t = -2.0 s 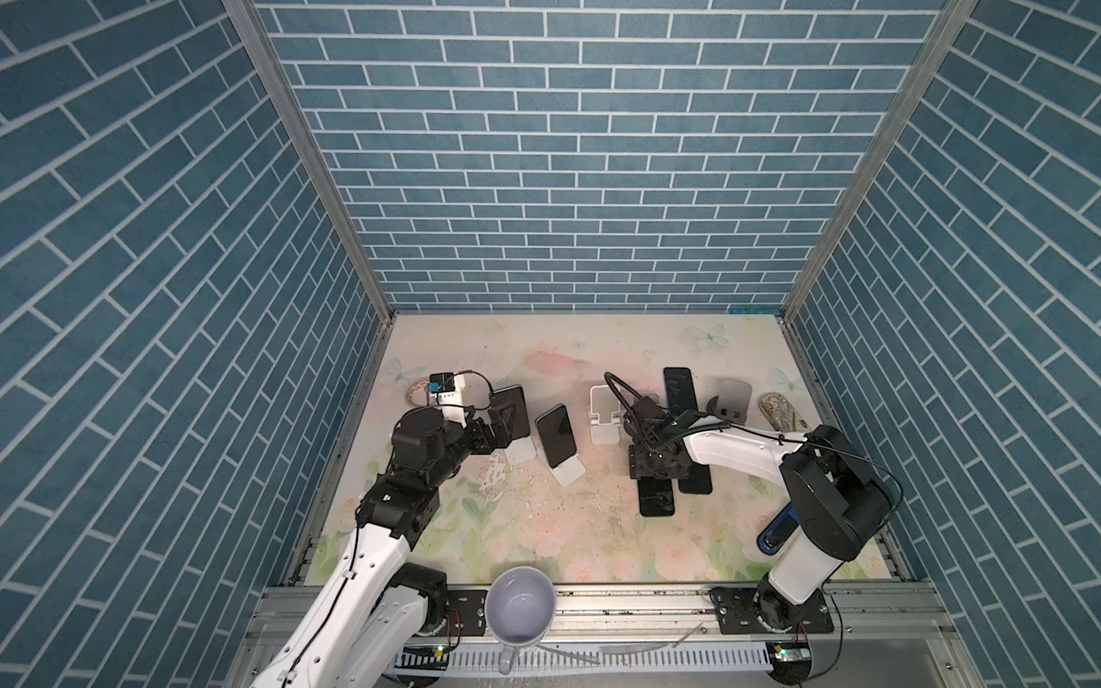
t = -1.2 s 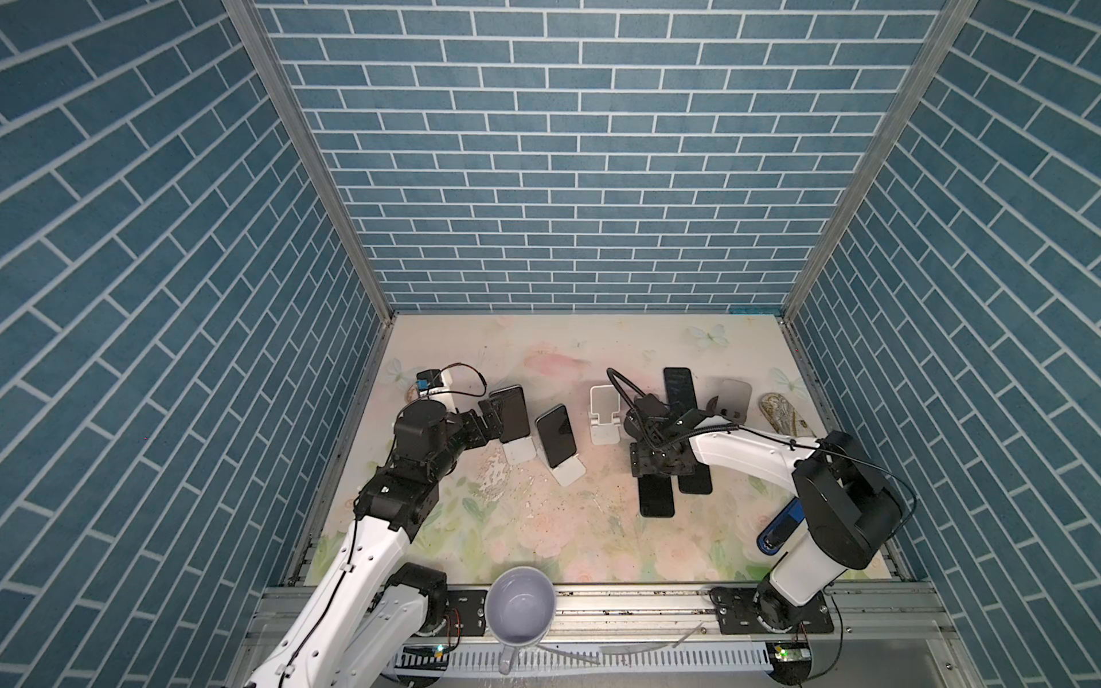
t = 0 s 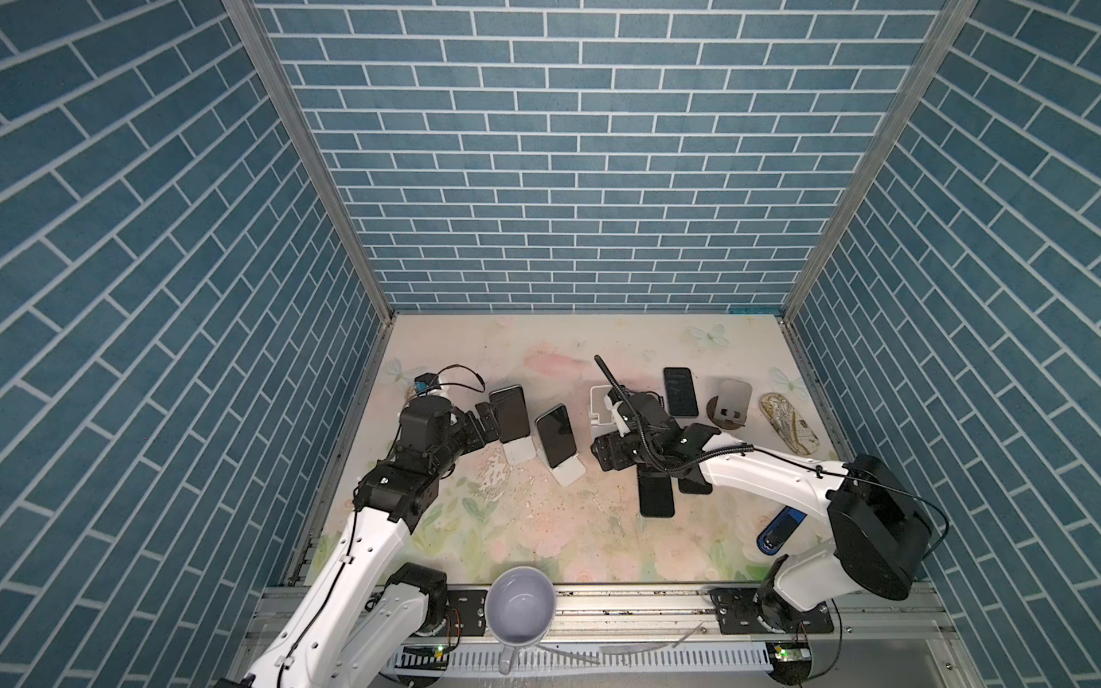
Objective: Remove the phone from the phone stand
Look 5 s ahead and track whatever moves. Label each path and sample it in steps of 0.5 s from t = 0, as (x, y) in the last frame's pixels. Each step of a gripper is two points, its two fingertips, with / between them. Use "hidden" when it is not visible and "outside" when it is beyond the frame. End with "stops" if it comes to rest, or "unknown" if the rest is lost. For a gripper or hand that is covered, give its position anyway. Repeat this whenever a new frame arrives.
black phone: (556, 435) (556, 435) (556, 435) (556, 435) (561, 431) (576, 430) (604, 448) (618, 475) (614, 490) stops
robot's left gripper: (454, 423)/(496, 407) (461, 421)/(502, 406) (466, 422)/(506, 409) (467, 419)/(507, 408) (469, 420)/(509, 409) (479, 418)/(519, 414) (497, 421)/(541, 420) (504, 423)/(550, 420) (508, 423)/(554, 420) stops
robot's right gripper: (591, 450)/(622, 439) (558, 449)/(589, 424) (535, 446)/(564, 419) (535, 439)/(557, 419) (536, 438)/(557, 419) (554, 421)/(579, 405) (589, 439)/(617, 431) (599, 467)/(627, 465) (595, 482)/(624, 480) stops

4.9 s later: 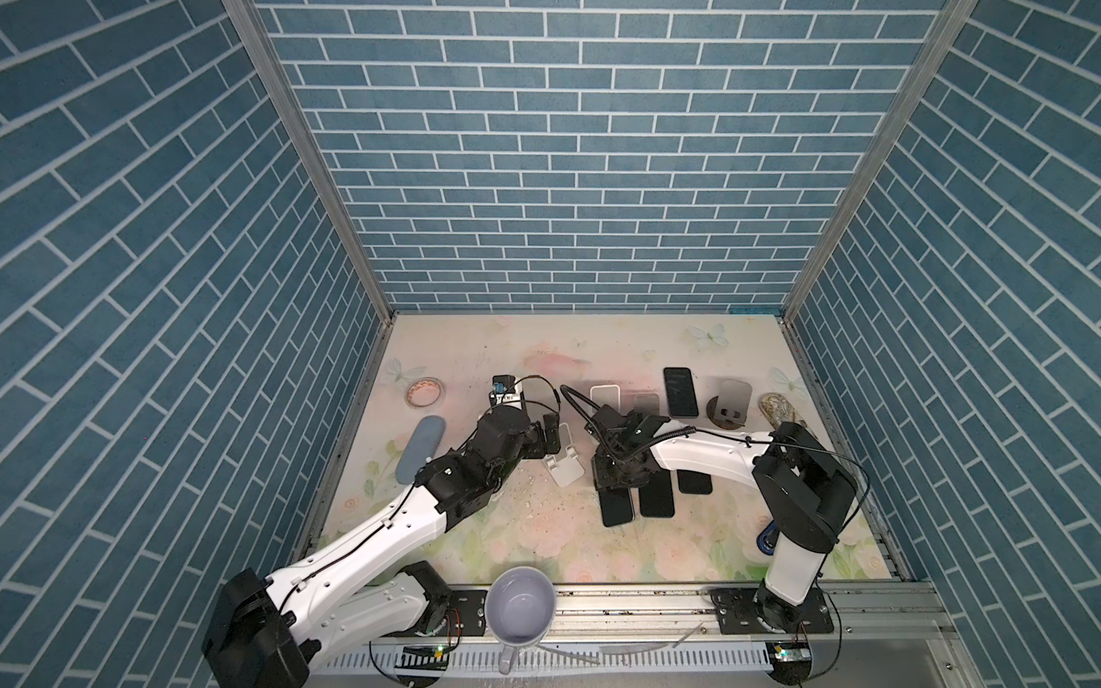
robot's left gripper: (512, 417)/(557, 416) (510, 421)/(555, 420) (510, 421)/(555, 421) (510, 424)/(557, 423) (518, 430)/(567, 422) (528, 439)/(574, 424) (537, 439)/(579, 422) (540, 442)/(578, 425) (542, 439)/(573, 424) (541, 441)/(568, 429) (547, 433)/(576, 426)
robot's right gripper: (596, 483)/(619, 482) (595, 484)/(616, 482) (591, 484)/(616, 482) (601, 483)/(629, 480) (620, 440)/(649, 437) (670, 414)/(699, 414) (676, 424)/(706, 425) (676, 428)/(704, 429) (673, 432)/(701, 432) stops

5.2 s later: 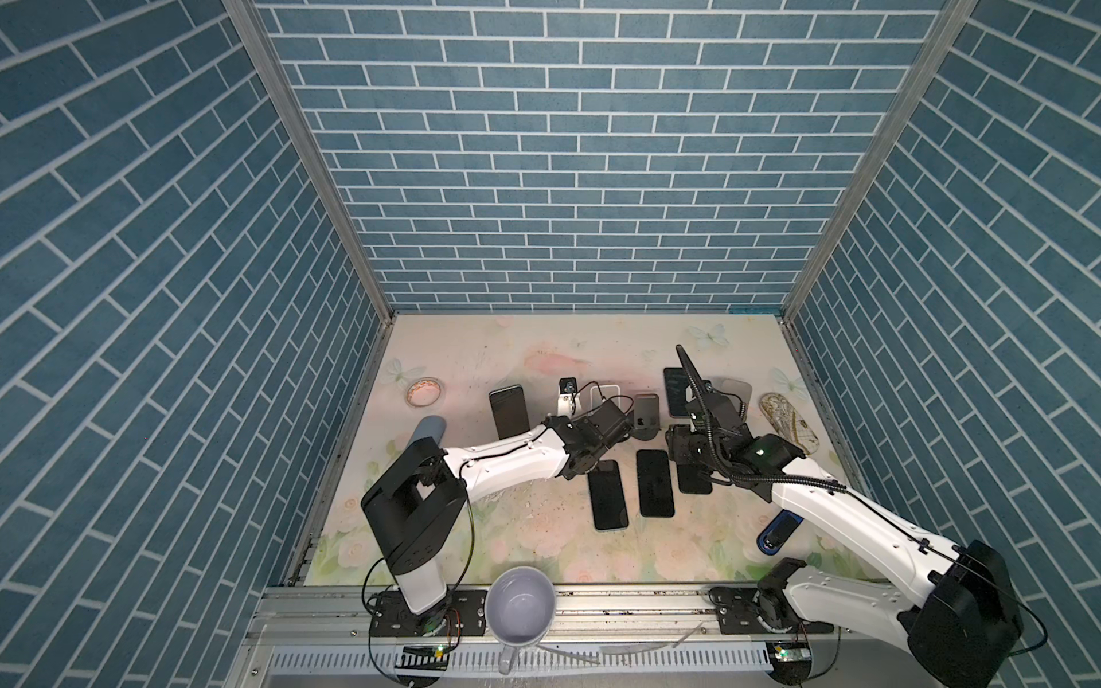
robot's left gripper: (549, 426)/(578, 424) (543, 397)/(572, 399) (541, 376)/(569, 377) (544, 382)/(572, 382) (541, 372)/(581, 371) (541, 362)/(586, 361) (516, 378)/(563, 367) (489, 403)/(535, 387) (483, 410)/(526, 393) stops

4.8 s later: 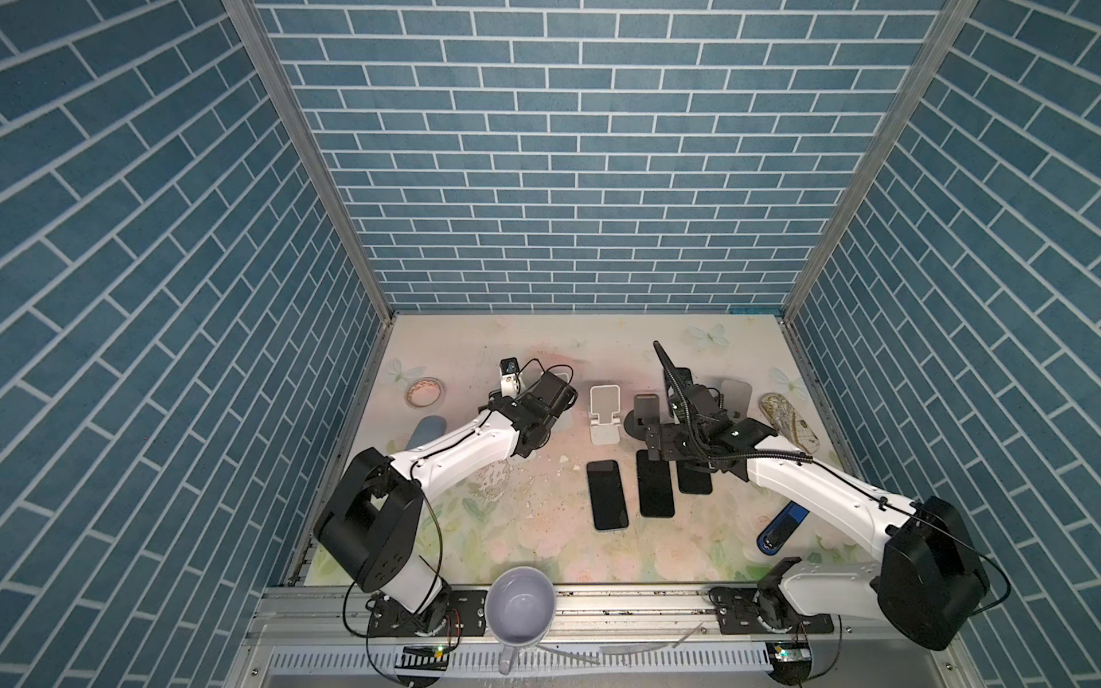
black phone: hidden (509, 415) (509, 415) (509, 415) (509, 415) hidden hidden (542, 437) (553, 455) (557, 467) (559, 481)
robot's left gripper: (486, 413)/(528, 403) (488, 412)/(526, 404) (492, 409)/(524, 403) (492, 409)/(524, 403) (489, 406)/(522, 400) (495, 403)/(530, 399) (514, 408)/(550, 405) (523, 431)/(558, 429) (536, 451)/(570, 449) (541, 463)/(575, 460) (544, 477)/(576, 473)

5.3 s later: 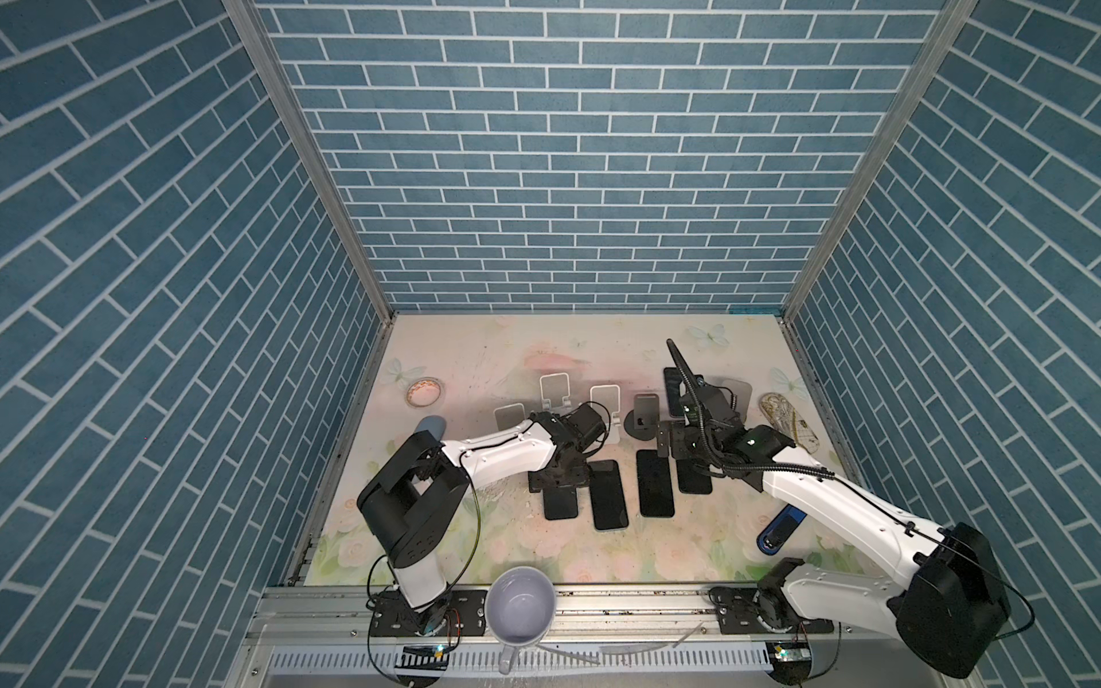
robot's left gripper: (543, 484)/(575, 480) (540, 489)/(573, 487) (541, 492)/(574, 490) (541, 492)/(574, 490) (541, 492)/(574, 490) (540, 493)/(575, 490) (539, 493)/(575, 490) (539, 488)/(582, 484) (539, 462)/(584, 463) (487, 428)/(536, 428) (412, 432)/(463, 418)
robot's right gripper: (657, 432)/(701, 429) (657, 435)/(700, 432) (658, 436)/(700, 432) (658, 436)/(701, 432) (660, 437)/(703, 434) (662, 437)/(705, 433) (663, 437)/(706, 434) (663, 437)/(706, 434) (663, 438)/(706, 435) (691, 420)/(738, 421) (742, 407)/(790, 415)

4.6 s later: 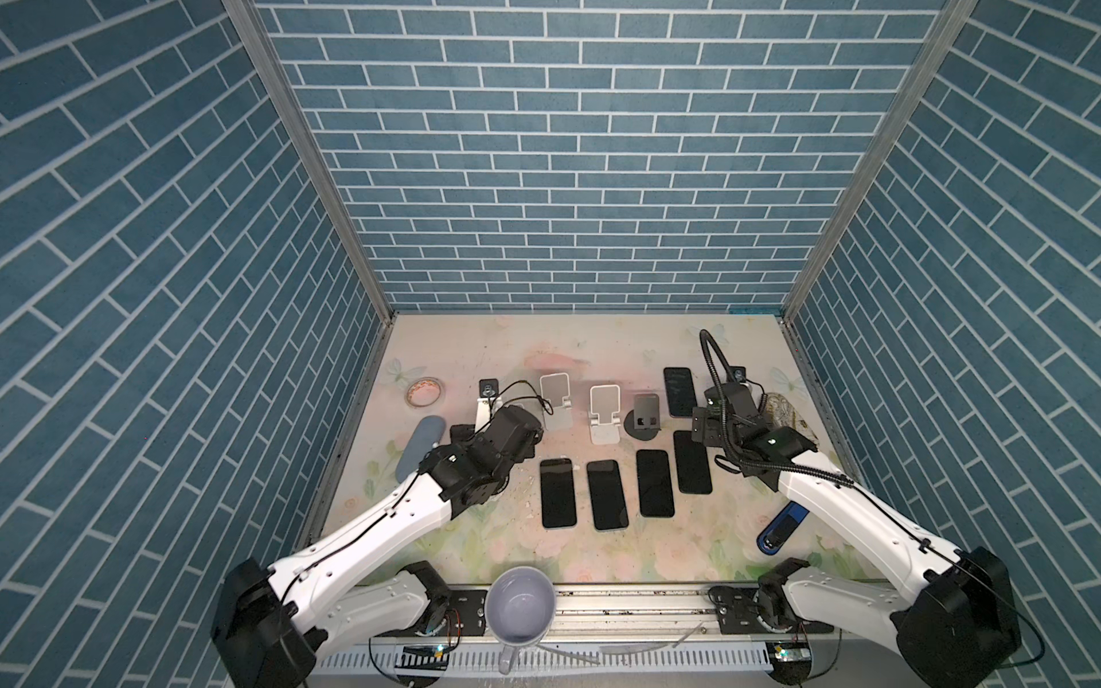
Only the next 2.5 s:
robot's left gripper: (470, 428)/(519, 424) (404, 429)/(454, 414) (394, 419)/(442, 405) (389, 425)/(437, 411) (399, 430)/(445, 420) (416, 405)/(459, 399)
robot's right gripper: (703, 415)/(751, 419) (746, 411)/(794, 420) (741, 414)/(785, 422) (735, 402)/(778, 408) stops

